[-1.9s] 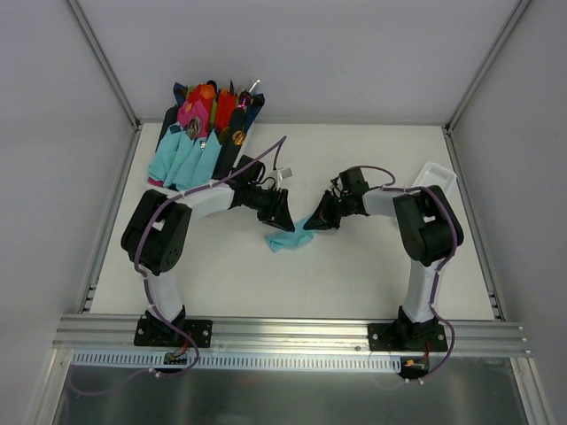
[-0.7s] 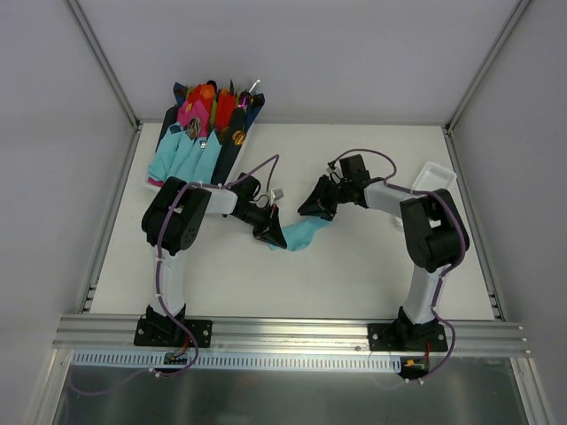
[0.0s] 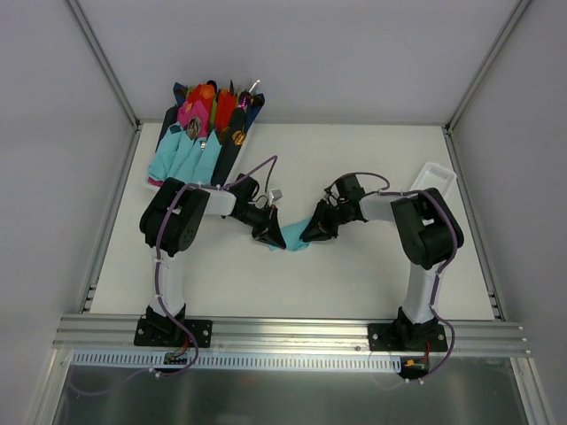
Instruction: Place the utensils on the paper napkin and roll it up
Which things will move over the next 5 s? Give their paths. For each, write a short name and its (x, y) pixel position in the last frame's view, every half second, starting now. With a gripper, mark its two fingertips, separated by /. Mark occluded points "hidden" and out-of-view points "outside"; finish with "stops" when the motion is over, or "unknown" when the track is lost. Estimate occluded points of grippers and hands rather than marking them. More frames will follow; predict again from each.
teal paper napkin: (292, 235) (297, 234) (302, 232) (307, 230) (307, 231) (307, 231) (307, 231) (307, 231) (306, 232) stops
robot's left gripper: (285, 246)/(285, 246) (286, 233)/(286, 233) (301, 237)/(301, 237) (302, 240)/(303, 240) (302, 241)/(302, 241) (302, 241)/(302, 241) (302, 241)/(302, 241) (302, 241)/(302, 241) (302, 241)/(302, 241) (299, 239)/(301, 238) (282, 224)/(287, 222)
robot's right gripper: (302, 238)/(304, 240) (307, 236)/(310, 237) (313, 231)/(316, 232) (315, 227)/(318, 227) (316, 204)/(322, 208) (309, 208)/(317, 213) (309, 215)/(316, 218) (310, 218)/(316, 220) (312, 221)/(312, 221) (309, 221)/(309, 221) (308, 222)/(308, 222)

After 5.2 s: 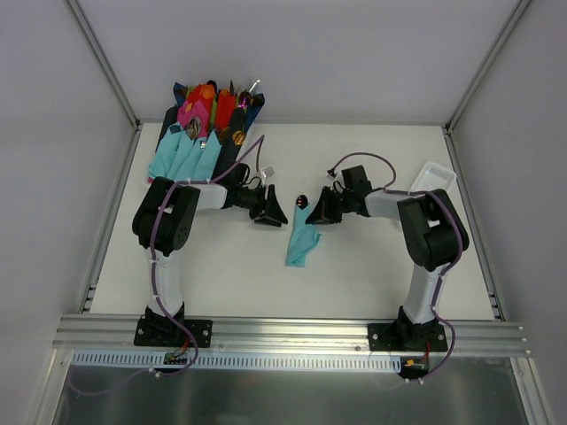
teal paper napkin: (302, 235) (298, 231) (295, 227) (293, 226) (292, 223) (288, 215) (280, 201) (281, 198) (280, 199) (281, 199) (284, 196)
dark metallic spoon: (299, 227) (295, 222) (291, 217) (289, 215) (287, 212) (282, 203) (273, 187) (276, 186) (277, 188) (277, 187) (281, 185)
robot's left gripper: (282, 224)/(288, 221) (290, 216)/(295, 214) (289, 224)/(294, 221) (295, 215)/(296, 213) (294, 214)/(295, 214) (285, 193)/(286, 193) (277, 182)/(278, 181) (283, 187)/(284, 187) (285, 188)/(285, 188) (285, 187)/(286, 186) (289, 184)/(289, 184)
robot's right gripper: (307, 222)/(307, 222) (301, 217)/(301, 217) (297, 212)/(297, 212) (295, 210)/(295, 210) (295, 209)/(295, 210) (309, 179)/(316, 185) (293, 182)/(301, 181) (278, 197)/(292, 195) (278, 205)/(292, 204) (274, 211)/(286, 211) (279, 210)/(280, 210)

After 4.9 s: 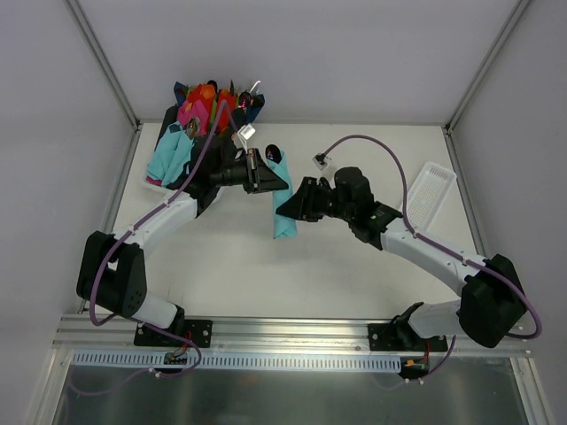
teal paper napkin: (283, 197) (288, 194) (285, 182) (279, 184) (279, 187) (278, 190) (277, 192) (264, 187) (230, 150) (219, 149) (217, 158)
dark metallic spoon: (279, 185) (286, 182) (284, 169) (278, 171) (278, 174) (277, 177) (277, 179) (266, 175) (232, 139) (222, 140) (221, 150)
robot's left gripper: (288, 185)/(288, 185) (283, 181)/(288, 178) (273, 186)/(279, 185) (281, 194)/(284, 193) (282, 190)/(283, 188) (281, 196)/(283, 192) (282, 193)/(283, 192) (271, 190)/(272, 190) (235, 150)/(235, 150) (219, 152)/(220, 152) (219, 162)/(220, 163)
robot's right gripper: (278, 210)/(282, 210) (283, 207)/(284, 207) (279, 194)/(280, 194) (273, 196)/(274, 197) (274, 201)/(275, 201) (272, 202)/(272, 202) (271, 204)/(272, 204) (272, 202)/(277, 202) (284, 196)/(292, 198) (283, 198)/(292, 201) (283, 201)/(292, 204)

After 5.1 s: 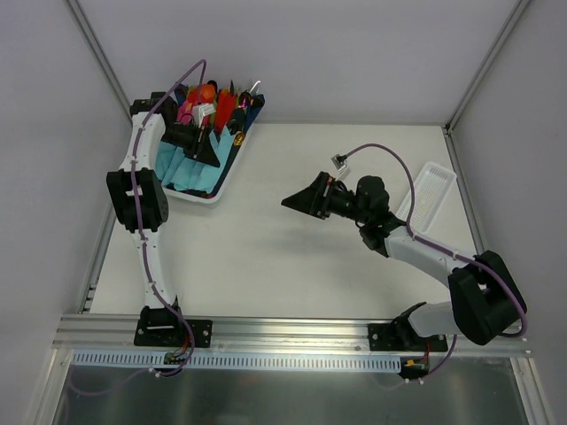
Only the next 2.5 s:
robot's left gripper: (219, 164)/(220, 164) (222, 166)/(222, 166) (223, 167)/(224, 167) (223, 170)/(224, 169) (221, 167)/(226, 166) (202, 149)/(219, 152)

